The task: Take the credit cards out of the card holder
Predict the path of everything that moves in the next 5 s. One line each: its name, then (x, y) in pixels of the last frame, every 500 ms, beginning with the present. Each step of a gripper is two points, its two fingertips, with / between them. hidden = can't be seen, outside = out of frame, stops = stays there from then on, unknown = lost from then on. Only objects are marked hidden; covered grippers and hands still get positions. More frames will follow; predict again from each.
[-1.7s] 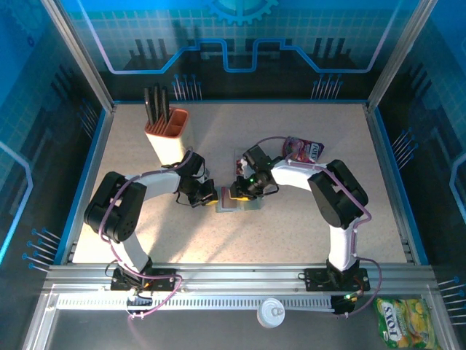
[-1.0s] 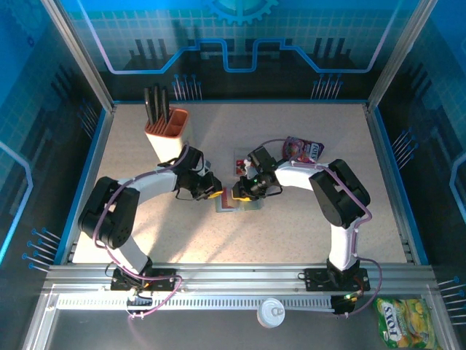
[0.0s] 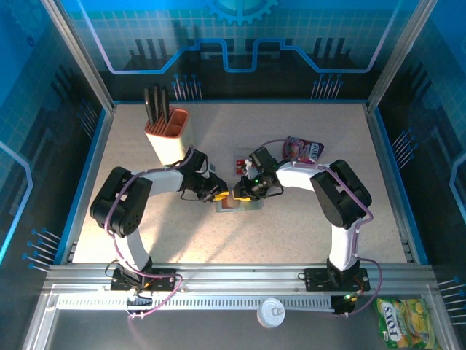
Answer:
robot's left gripper: (225, 196)/(228, 193) (228, 194)/(230, 193) (232, 194)/(235, 192) (244, 194)/(248, 191) (247, 191)/(253, 187) (236, 190)/(242, 186) (221, 193)/(225, 190) (222, 196)/(222, 196) stops
robot's right gripper: (235, 198)/(240, 199) (235, 198)/(240, 199) (240, 188)/(245, 189) (250, 186)/(256, 188) (256, 186)/(262, 188) (248, 188)/(254, 190) (233, 191)/(239, 192) (233, 193)/(239, 195) stops

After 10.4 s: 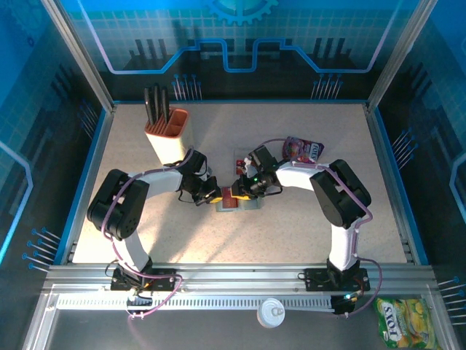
red credit card: (230, 198) (232, 198) (234, 198) (234, 198) (234, 198) (234, 198) (235, 197) (240, 191) (246, 178) (253, 166) (252, 162)
robot's left gripper: (221, 199)/(221, 199) (221, 199)/(221, 199) (226, 195)/(226, 195) (226, 198)/(227, 198) (225, 199)/(225, 199) (225, 200)/(225, 200) (225, 200)/(225, 200) (224, 199)/(224, 199) (225, 193)/(226, 193) (222, 188)/(222, 188) (223, 186)/(223, 186)
robot's right gripper: (232, 195)/(238, 197) (236, 195)/(241, 197) (236, 193)/(243, 195) (236, 194)/(242, 195) (236, 196)/(242, 198) (235, 196)/(240, 197) (238, 197)/(240, 198) (244, 192)/(245, 192) (251, 182)/(251, 182) (257, 166)/(258, 166) (256, 159)/(256, 159)

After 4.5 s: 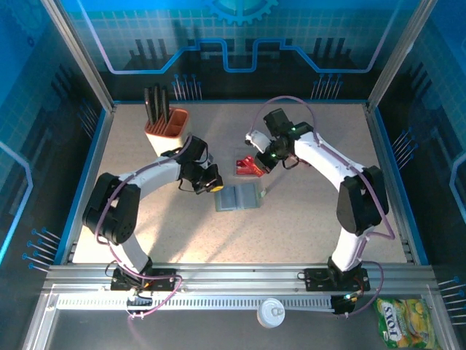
robot's left gripper: (221, 187)/(222, 187) (223, 186)/(223, 186) (226, 177)/(226, 177) (226, 175)/(226, 175) (225, 180)/(225, 180) (220, 192)/(220, 192) (218, 198)/(218, 197) stops
robot's right gripper: (257, 165)/(258, 165) (256, 159)/(256, 158) (253, 157)/(253, 156) (252, 160)/(253, 158) (248, 167)/(249, 164) (240, 179)/(244, 177) (235, 179)/(239, 177) (233, 189)/(236, 189) (225, 191)/(232, 193) (224, 196)/(230, 197) (226, 197)/(233, 199)

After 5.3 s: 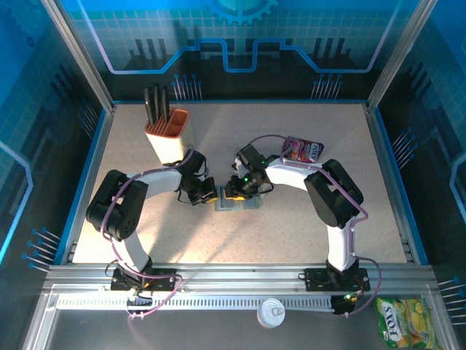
robot's left gripper: (216, 199)/(216, 199) (216, 199)/(216, 199) (214, 196)/(215, 196) (220, 189)/(223, 187) (224, 193)/(228, 190) (222, 195)/(227, 191) (224, 195)/(228, 191) (225, 195)/(229, 192) (233, 190)/(237, 186) (242, 190)/(247, 186) (243, 187)/(250, 182)
robot's right gripper: (227, 197)/(234, 198) (229, 198)/(236, 199) (229, 197)/(235, 199) (230, 197)/(236, 199) (231, 196)/(236, 199) (231, 196)/(236, 198) (231, 196)/(236, 199) (232, 195)/(237, 198) (240, 184)/(244, 187) (253, 186)/(259, 189) (254, 186)/(260, 190)

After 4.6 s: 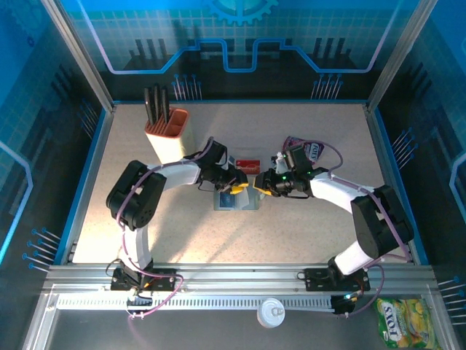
robot's left gripper: (242, 189)/(248, 185) (243, 186)/(250, 181) (232, 186)/(238, 180) (218, 195)/(224, 189) (219, 197)/(222, 194) (220, 198)/(221, 197) stops
robot's right gripper: (254, 186)/(259, 189) (254, 186)/(260, 190) (245, 184)/(251, 187) (232, 190)/(238, 192) (231, 191)/(238, 194) (232, 194)/(238, 197) stops

